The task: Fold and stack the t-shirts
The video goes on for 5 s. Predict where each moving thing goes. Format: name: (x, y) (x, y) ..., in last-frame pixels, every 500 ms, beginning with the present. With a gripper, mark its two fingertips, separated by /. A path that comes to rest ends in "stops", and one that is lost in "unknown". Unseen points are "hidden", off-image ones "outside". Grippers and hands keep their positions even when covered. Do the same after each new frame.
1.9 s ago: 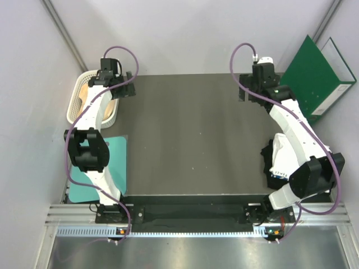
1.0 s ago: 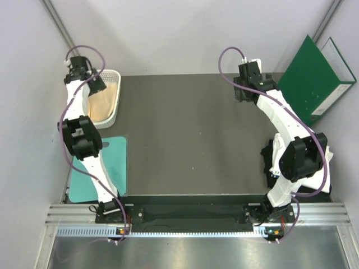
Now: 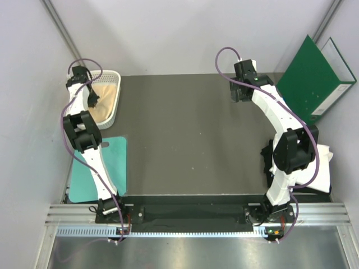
pale yellow t-shirt: (98, 103) (98, 104) (114, 83) (205, 97) (207, 124) (206, 125) (206, 125) (206, 125) (187, 112) (187, 132) (185, 140)
robot's left gripper: (93, 107)/(93, 107) (89, 96)/(89, 96) (135, 60)/(135, 60) (186, 61)/(186, 61) (162, 131)/(162, 131) (153, 121)/(171, 119) (183, 107)/(197, 105) (195, 117)/(195, 117) (167, 84)/(167, 84) (167, 157)/(167, 157) (149, 143)/(168, 147)
robot's right gripper: (239, 99)/(260, 97) (237, 104)/(257, 102) (235, 106)/(255, 105) (239, 108)/(259, 109) (247, 108)/(267, 110) (238, 115)/(258, 117) (230, 118)/(248, 122) (229, 116)/(247, 120) (230, 118)/(248, 121) (229, 118)/(247, 121) (221, 109)/(238, 113)

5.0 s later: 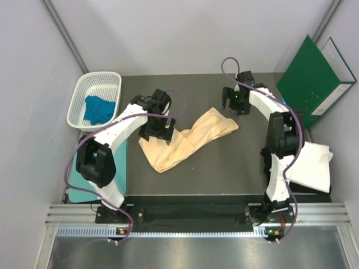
pale yellow t-shirt: (185, 140) (182, 139) (182, 134) (184, 107) (189, 130) (190, 140) (190, 141) (190, 141) (183, 134) (185, 137) (185, 138)
robot's left gripper: (149, 141)/(168, 144) (140, 133)/(158, 133) (153, 124)/(153, 124) (144, 87)/(144, 87) (141, 114)/(141, 113) (138, 125)/(158, 123) (183, 131)/(198, 138) (185, 133)/(185, 133) (153, 96)/(153, 96) (141, 104)/(141, 104) (140, 124)/(140, 124)
robot's right gripper: (220, 110)/(237, 114) (209, 114)/(225, 117) (207, 118)/(207, 119) (220, 96)/(221, 96) (228, 121)/(230, 122) (223, 137)/(241, 140) (217, 127)/(234, 130) (216, 127)/(233, 131) (215, 129)/(232, 133) (208, 130)/(222, 133) (212, 130)/(212, 130)

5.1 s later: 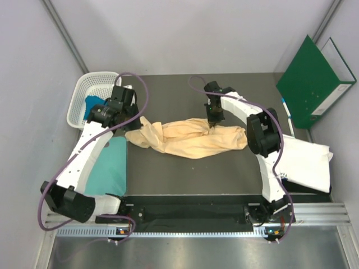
pale yellow t-shirt: (185, 138) (185, 134) (178, 149) stops
robot's left gripper: (140, 127)/(140, 127) (143, 176)/(143, 176) (132, 178)/(151, 169) (149, 135)/(167, 131) (157, 123)/(175, 122) (164, 135)/(164, 135) (158, 150)/(158, 150) (135, 158)/(156, 156) (140, 170)/(156, 164) (145, 167)/(155, 162) (141, 166)/(145, 164)
robot's right gripper: (212, 126)/(213, 126) (221, 107)/(223, 107) (220, 113)/(237, 116) (223, 112)/(240, 114) (226, 115)/(243, 118) (227, 115)/(244, 118) (225, 116)/(242, 120) (224, 117)/(241, 121) stops

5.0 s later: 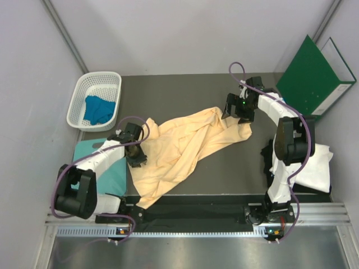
robot's left gripper: (141, 166)/(145, 164) (141, 169)/(148, 166) (144, 167)/(149, 164) (150, 161)/(151, 161) (146, 156)/(151, 154) (141, 161)/(150, 157) (147, 166)/(149, 165) (148, 151)/(150, 150) (150, 154)/(151, 153) (150, 151)/(150, 151) (148, 144)/(148, 144)
robot's right gripper: (223, 118)/(239, 123) (222, 118)/(238, 122) (222, 119)/(237, 124) (221, 120)/(236, 125) (221, 122)/(236, 127) (221, 125)/(237, 130) (221, 127)/(237, 132) stops

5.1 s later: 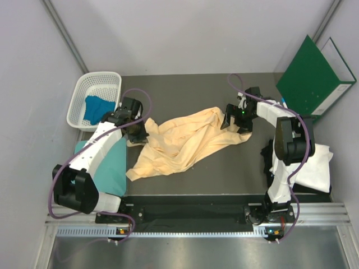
robot's left gripper: (147, 142)/(147, 142) (140, 147)/(147, 145) (142, 148)/(149, 146) (145, 145)/(150, 143) (147, 146)/(152, 144) (149, 152)/(149, 152) (145, 121)/(145, 121) (137, 109)/(137, 109) (138, 104)/(138, 104) (140, 109)/(140, 109) (141, 109)/(141, 109)
robot's right gripper: (222, 128)/(237, 133) (222, 128)/(237, 133) (222, 129)/(237, 133) (221, 129)/(237, 133) (221, 129)/(237, 133) (223, 128)/(239, 133) (242, 116)/(257, 124) (233, 119)/(245, 128) (230, 123)/(241, 133) (228, 118)/(237, 128) (233, 118)/(243, 125)

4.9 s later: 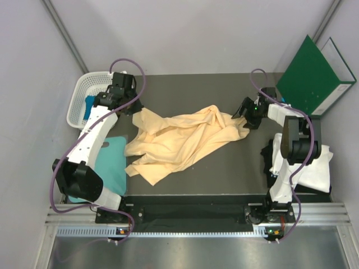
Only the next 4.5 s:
pale yellow t-shirt: (177, 141) (178, 138) (179, 135) (178, 136) (176, 141) (176, 141) (176, 141) (177, 140) (179, 135) (174, 132)
robot's left gripper: (140, 110)/(140, 110) (142, 116)/(142, 116) (135, 113)/(135, 113) (133, 107)/(133, 107) (134, 125)/(134, 125) (138, 125)/(138, 125) (139, 124)/(139, 124) (136, 113)/(136, 113) (128, 89)/(128, 89) (113, 88)/(113, 88)
robot's right gripper: (232, 118)/(243, 126) (235, 112)/(236, 112) (234, 92)/(234, 92) (236, 88)/(237, 88) (238, 143)/(242, 147) (238, 134)/(246, 141) (237, 134)/(241, 138) (233, 124)/(233, 124) (239, 97)/(239, 97) (247, 123)/(247, 123)

